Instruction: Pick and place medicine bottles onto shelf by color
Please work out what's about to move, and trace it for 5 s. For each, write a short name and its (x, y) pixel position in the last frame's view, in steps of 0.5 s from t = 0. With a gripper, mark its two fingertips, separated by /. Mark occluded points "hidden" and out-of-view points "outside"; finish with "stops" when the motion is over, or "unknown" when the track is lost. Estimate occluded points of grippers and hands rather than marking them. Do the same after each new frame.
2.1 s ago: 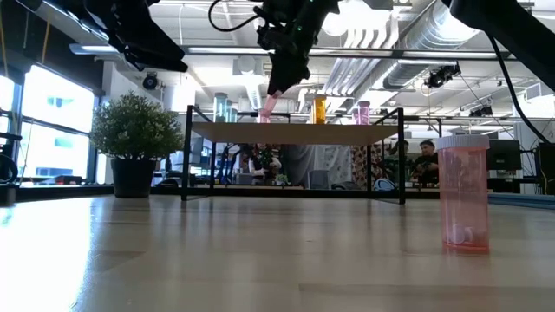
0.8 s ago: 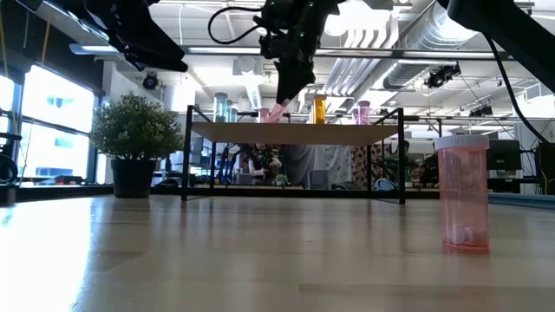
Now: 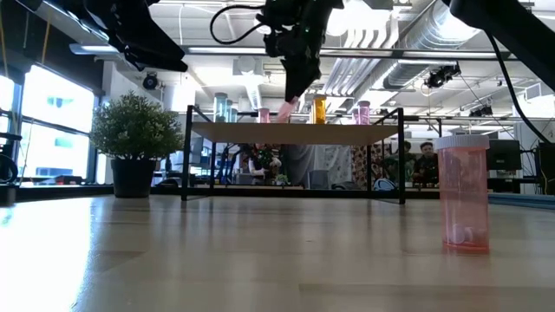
pink medicine bottle: (287, 108) (280, 89) (270, 74) (261, 61) (260, 59) (258, 57) stops
robot's left gripper: (187, 69)/(185, 58) (188, 69)/(186, 58) (218, 67)/(218, 54) (240, 70)/(242, 55) (247, 58)/(250, 40) (257, 67)/(259, 49) (262, 68)/(265, 53) (263, 64)/(264, 56) stops
robot's right gripper: (289, 101)/(292, 103) (283, 81)/(286, 85) (276, 61)/(277, 68) (267, 48)/(268, 57) (266, 41)/(266, 52) (264, 39)/(265, 50) (267, 40)/(267, 51) (267, 40)/(268, 51) (267, 40)/(268, 51) (267, 43)/(268, 56) (266, 37)/(269, 57)

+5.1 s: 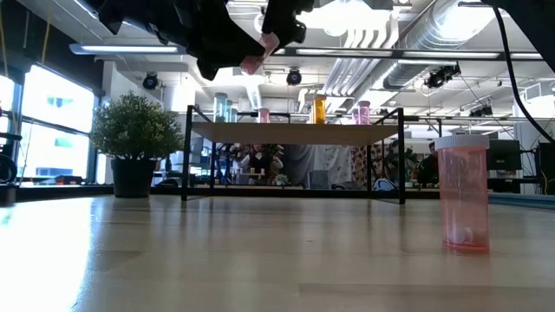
pink medicine bottle: (259, 54) (253, 54) (247, 54) (243, 55) (244, 63) (252, 81) (259, 91) (260, 96) (259, 105) stops
robot's left gripper: (264, 61)/(265, 54) (266, 56)/(268, 50) (256, 54)/(260, 48) (243, 67)/(248, 62) (250, 70)/(255, 65) (252, 85)/(259, 82) (257, 90)/(266, 88) (263, 95)/(272, 94) (258, 105)/(268, 104) stops
robot's right gripper: (267, 34)/(270, 54) (282, 3)/(285, 22) (305, 5)/(310, 17) (309, 39)/(314, 46) (332, 54)/(337, 63) (345, 61)/(351, 71) stops

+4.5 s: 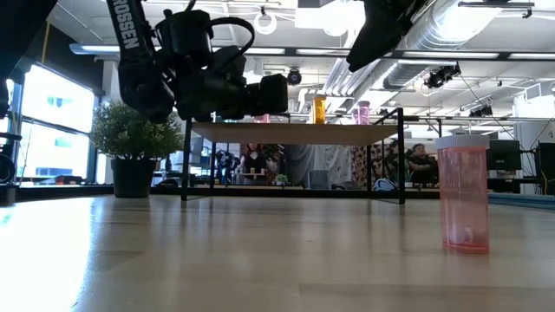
robot's left gripper: (256, 108)/(265, 107) (256, 109)/(265, 108) (253, 110)/(269, 109) (253, 107)/(273, 106) (256, 95)/(277, 95) (250, 56)/(271, 57) (233, 11)/(253, 16) (230, 21)/(240, 13) (220, 61)/(225, 51) (217, 78)/(216, 67) (217, 89)/(216, 78)
robot's right gripper: (349, 63)/(351, 71) (349, 63)/(351, 71) (350, 61)/(351, 71) (350, 61)/(351, 71) (350, 62)/(351, 71) (347, 60)/(349, 69) (323, 44)/(329, 53) (298, 16)/(306, 24) (286, 7)/(294, 15) (272, 67)/(276, 72) (263, 80)/(266, 87)

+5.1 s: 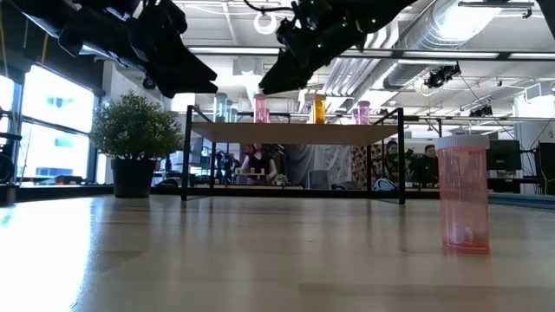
robot's right gripper: (261, 84)/(265, 91) (259, 93)/(263, 99) (256, 100)/(260, 105) (256, 101)/(259, 104) (255, 97)/(258, 100) (259, 96)/(263, 99) (259, 92)/(262, 95) (257, 108)/(261, 110) stops

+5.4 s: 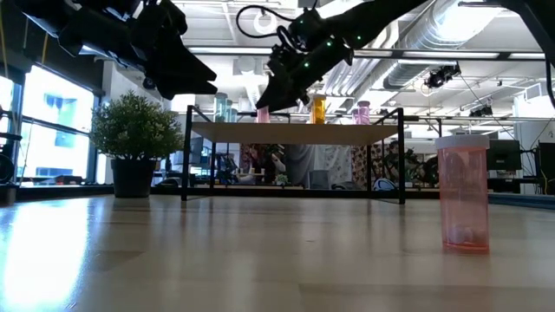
robot's left gripper: (217, 91)/(217, 80) (217, 92)/(216, 81) (217, 92)/(216, 81) (213, 97)/(212, 86) (210, 81)/(201, 66) (204, 51)/(186, 25) (190, 21)/outside (200, 16)/outside (278, 37)/outside (327, 77)/(324, 43) (381, 129)/(404, 113)
robot's right gripper: (257, 106)/(265, 111) (257, 96)/(265, 102) (258, 81)/(265, 88) (267, 73)/(271, 81) (303, 58)/(306, 71) (370, 61)/(377, 79) (445, 17)/(451, 54) (502, 33)/(507, 77) (463, 25)/(469, 63) stops

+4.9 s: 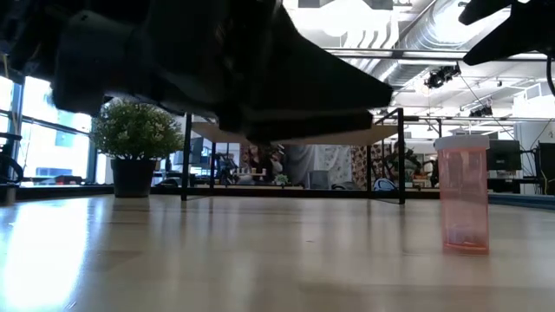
pink medicine bottle: (464, 193) (464, 193) (464, 193) (460, 192) (460, 188) (409, 135) (359, 83) (312, 76) (266, 81) (257, 88) (257, 94)
robot's left gripper: (372, 121)/(389, 103) (419, 154)/(462, 144) (446, 168)/(497, 162) (451, 171)/(491, 166) (463, 170)/(483, 168) (464, 121)/(485, 111) (373, 72)/(382, 61) (311, 55)/(316, 49) (262, 70)/(269, 67) (251, 86)/(258, 84) (260, 90)/(266, 89)
robot's right gripper: (465, 25)/(468, 63) (464, 24)/(468, 62) (464, 23)/(468, 61) (464, 23)/(468, 61) (464, 23)/(468, 61) (464, 21)/(468, 60) (464, 21)/(467, 60) (457, 18)/(461, 57) (420, 43)/(429, 71) (385, 66)/(398, 85) (373, 60)/(386, 77)

